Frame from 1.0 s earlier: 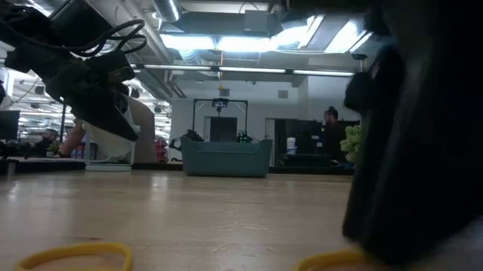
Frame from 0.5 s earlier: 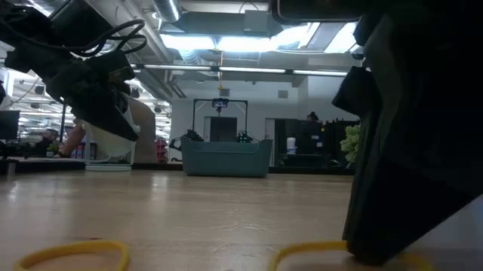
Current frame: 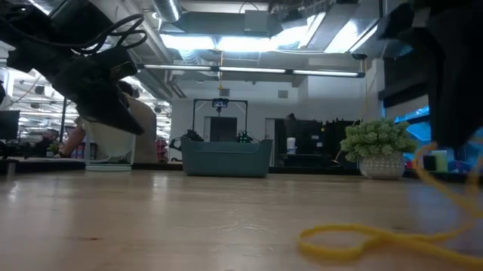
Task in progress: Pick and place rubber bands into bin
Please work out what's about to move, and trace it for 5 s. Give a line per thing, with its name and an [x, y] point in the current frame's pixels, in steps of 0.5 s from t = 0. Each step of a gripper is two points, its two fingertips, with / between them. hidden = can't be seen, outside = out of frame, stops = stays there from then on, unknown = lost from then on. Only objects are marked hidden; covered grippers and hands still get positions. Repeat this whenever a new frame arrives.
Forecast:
yellow rubber band: [414, 217] [365, 145] [278, 130] [235, 133] [228, 144] hidden hidden hidden hidden hidden hidden
robot's left gripper: [142, 134]/[141, 134] [144, 134]/[144, 134] [144, 134]/[144, 133] [144, 134]/[144, 134] [144, 134]/[144, 134] [145, 134]/[145, 134] [145, 134]/[145, 134] [147, 110]/[147, 110] [131, 71]/[131, 71] [120, 52]/[119, 52] [114, 53]/[114, 53]
robot's right gripper: [462, 155]/[461, 155] [367, 82]/[367, 82] [265, 75]/[265, 75] [231, 97]/[231, 97] [225, 140]/[227, 140] [233, 139]/[239, 141] [238, 132]/[244, 134] [271, 103]/[271, 103] [317, 111]/[317, 111] [343, 121]/[343, 121] [351, 113]/[350, 114]

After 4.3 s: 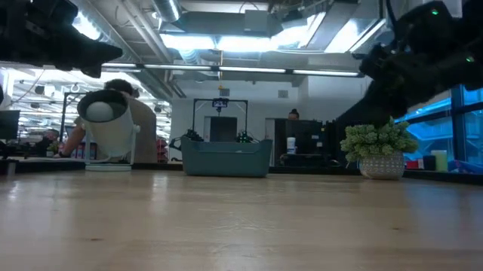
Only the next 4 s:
robot's right gripper: [335, 120]/[335, 121] [348, 112]/[348, 112] [358, 88]/[358, 88] [381, 67]/[381, 68] [396, 59]/[394, 61] stops

